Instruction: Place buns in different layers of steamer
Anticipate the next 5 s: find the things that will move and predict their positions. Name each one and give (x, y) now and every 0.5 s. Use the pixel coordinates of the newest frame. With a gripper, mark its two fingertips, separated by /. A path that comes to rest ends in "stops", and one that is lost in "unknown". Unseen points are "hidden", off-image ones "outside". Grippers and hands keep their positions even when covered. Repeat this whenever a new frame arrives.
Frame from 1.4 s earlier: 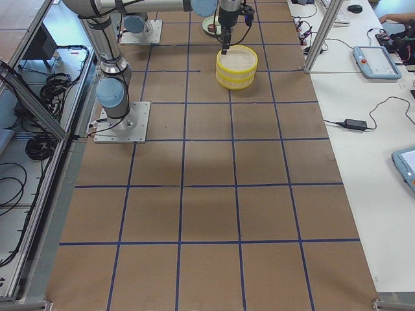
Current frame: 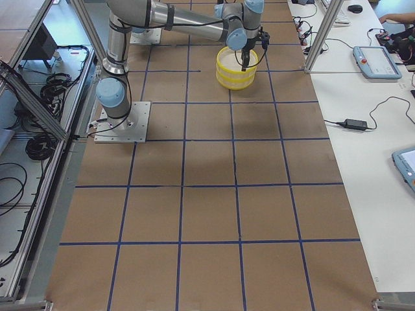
yellow steamer layer: (237, 63) (237, 63) (238, 62) (238, 64) (240, 74) (242, 84) (242, 88) (242, 89) (241, 89) (242, 85) (242, 74)
white bun: hidden hidden hidden hidden hidden (224, 15) (238, 10) hidden hidden hidden hidden
robot's left gripper: (218, 3)/(219, 12) (220, 14)/(220, 23) (219, 12)/(219, 21) (218, 11)/(218, 20) (218, 14)/(218, 21) (222, 12)/(222, 13) (237, 6)/(238, 7) (244, 31)/(244, 31) (242, 53)/(243, 53) (240, 45)/(244, 51) (238, 28)/(241, 36)
robot's right gripper: (243, 58)/(243, 70) (239, 67)/(239, 77) (237, 72)/(237, 77) (238, 70)/(238, 71) (243, 79)/(243, 80) (248, 95)/(248, 96) (247, 100)/(248, 101) (246, 101)/(247, 102) (246, 101)/(247, 102) (246, 98)/(246, 99) (244, 80)/(244, 82)

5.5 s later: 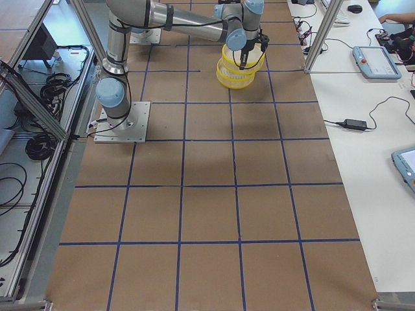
yellow steamer layer: (243, 58) (241, 60) (239, 61) (237, 62) stops
robot's left gripper: (224, 17)/(225, 26) (217, 16)/(217, 25) (219, 15)/(219, 23) (219, 17)/(220, 25) (217, 19)/(217, 28) (214, 23)/(214, 29) (217, 22)/(217, 23) (224, 10)/(224, 10) (233, 6)/(233, 7) (239, 17)/(240, 18) (242, 43)/(243, 44)
robot's right gripper: (242, 68)/(242, 69) (239, 70)/(239, 71) (236, 71)/(236, 72) (234, 70)/(234, 71) (235, 70)/(234, 71) (235, 70)/(235, 71) (235, 71)/(235, 72) (235, 72)/(234, 73) (238, 65)/(237, 74) (241, 53)/(241, 65) (233, 42)/(234, 56)

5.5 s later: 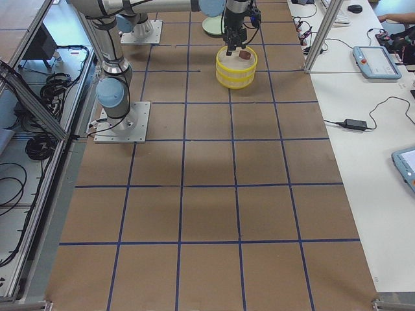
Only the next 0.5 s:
robot's left gripper: (240, 44)/(244, 46) (238, 15)/(239, 21)

